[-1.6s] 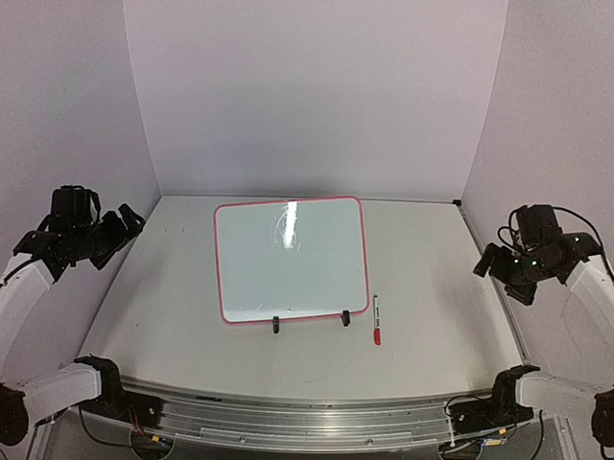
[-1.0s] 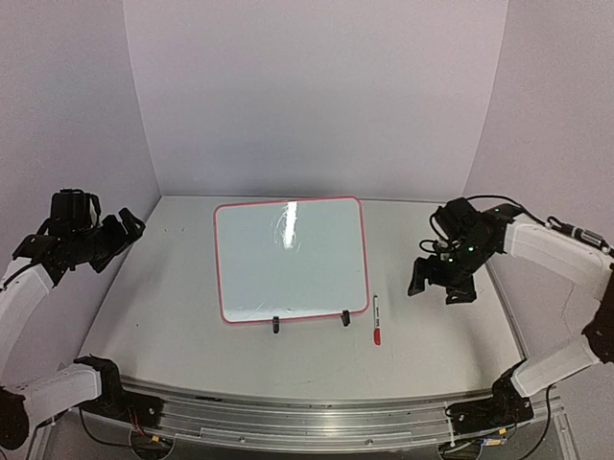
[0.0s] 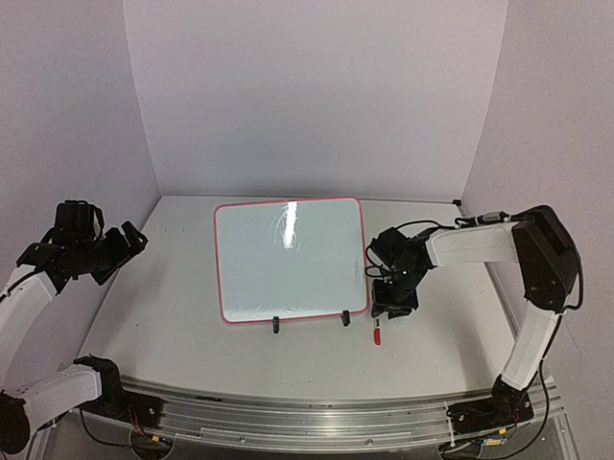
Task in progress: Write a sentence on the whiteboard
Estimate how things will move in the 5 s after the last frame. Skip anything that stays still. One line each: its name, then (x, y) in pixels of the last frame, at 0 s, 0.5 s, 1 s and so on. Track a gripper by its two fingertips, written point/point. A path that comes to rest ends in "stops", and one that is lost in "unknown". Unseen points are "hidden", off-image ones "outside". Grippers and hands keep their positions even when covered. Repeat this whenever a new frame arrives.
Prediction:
white marker pen: (376, 317) (379, 318) (384, 313) (387, 292) (361, 258) (321, 238) (313, 235) (321, 236) (322, 243) (325, 246) (347, 222)
red marker cap: (377, 336) (381, 336) (387, 332) (389, 314) (361, 287) (321, 272) (311, 270) (318, 271) (318, 278) (320, 280) (319, 285)
robot's left gripper: (116, 263)/(144, 240) (115, 263)/(143, 239) (115, 265)/(143, 240) (125, 261)/(151, 236) (231, 245)/(243, 229) (322, 282)/(327, 281) (326, 271)/(328, 271) (326, 271)/(327, 271) (326, 278)/(326, 278) (328, 284)/(328, 284) (323, 304)/(324, 305)
robot's right gripper: (374, 314)/(387, 316) (375, 315)/(383, 316) (380, 315)/(381, 315) (395, 292)/(395, 292) (353, 253)/(354, 253) (315, 230)/(315, 230) (312, 232)/(312, 232) (320, 230)/(321, 231) (313, 244)/(322, 247) (314, 244)/(315, 244) (349, 201)/(350, 201)

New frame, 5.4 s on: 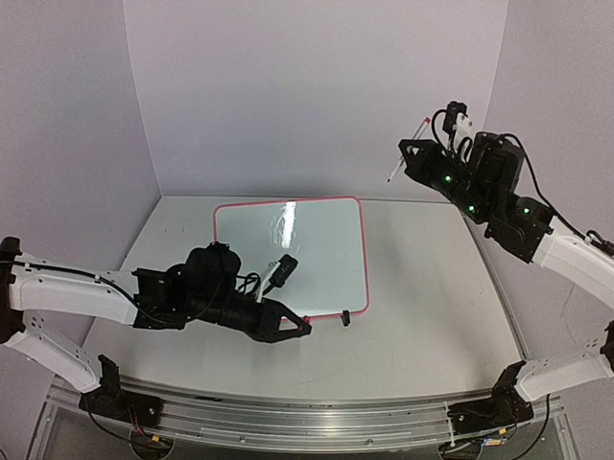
white marker pen: (409, 149) (413, 210) (417, 249) (422, 255) (425, 260) (418, 261) (370, 246) (351, 236) (334, 227) (337, 242) (341, 289)
red marker cap: (305, 324) (225, 311) (179, 305) (183, 309) (187, 312) stops
robot's left gripper: (305, 327)/(308, 328) (182, 289)/(186, 287) (180, 306)/(184, 305) (182, 314)/(186, 313) (178, 313)/(192, 309) (160, 265)/(193, 249) (272, 247)/(289, 240) (324, 254)/(332, 251) (332, 255)/(333, 254) (332, 271)/(332, 272) (321, 315)/(320, 317)
robot's right gripper: (403, 145)/(403, 145) (409, 237)/(409, 237) (414, 245)/(415, 245) (417, 254)/(417, 254) (420, 255)/(421, 256) (415, 259)/(416, 259) (368, 238)/(368, 239) (331, 232)/(331, 232) (325, 221)/(326, 221) (341, 241)/(349, 247) (379, 285)/(390, 284)

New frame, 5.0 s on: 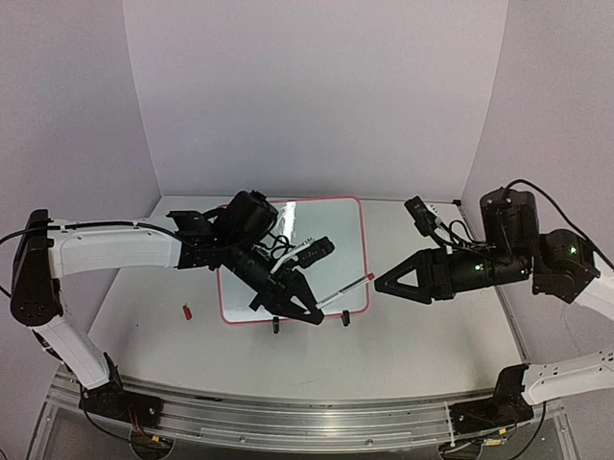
white marker pen: (342, 292) (344, 301) (344, 300) (346, 298) (346, 297) (369, 291) (366, 288) (352, 286) (338, 284) (333, 284) (313, 281)
robot's left gripper: (322, 317)/(321, 318) (324, 325)/(323, 326) (324, 324)/(323, 325) (325, 323)/(324, 324) (331, 312)/(321, 330) (258, 245)/(285, 261) (173, 220)/(191, 206) (199, 227)/(202, 222) (217, 229)/(216, 227) (224, 229)/(223, 229) (225, 233)/(224, 233)
robot's right gripper: (376, 285)/(387, 283) (338, 297)/(349, 295) (334, 303)/(341, 301) (334, 304)/(337, 303) (337, 300)/(337, 300) (374, 287)/(375, 287) (365, 296)/(366, 296) (345, 289)/(345, 289) (331, 286)/(331, 286) (327, 286)/(328, 286) (325, 285)/(326, 285)

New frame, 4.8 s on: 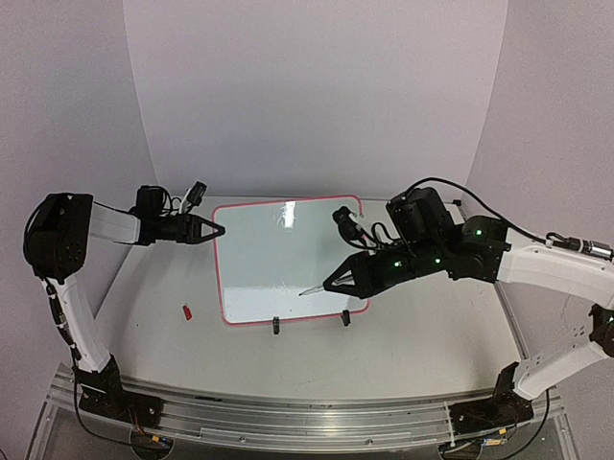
white marker pen: (332, 285) (291, 277) hidden hidden hidden hidden hidden hidden hidden hidden hidden
robot's right gripper: (326, 286)/(327, 285) (310, 275)/(311, 275) (246, 261)/(247, 260) (239, 244)/(240, 243) (241, 240)/(241, 239) (242, 239)/(242, 239) (239, 239)/(240, 239) (239, 242)/(240, 242) (240, 242)/(241, 241) (243, 243)/(244, 242) (248, 243)/(249, 243)

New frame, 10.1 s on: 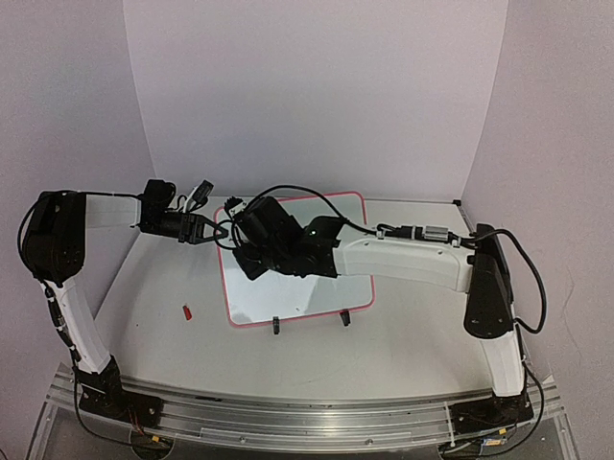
robot's right gripper: (250, 247)/(250, 246) (250, 257)/(251, 256) (250, 258)/(251, 257) (250, 262)/(251, 262) (254, 260)/(254, 259) (261, 252)/(262, 252) (258, 251)/(258, 250) (258, 251)/(259, 251) (257, 252)/(258, 251) (257, 254)/(258, 253) (259, 258)/(260, 257)

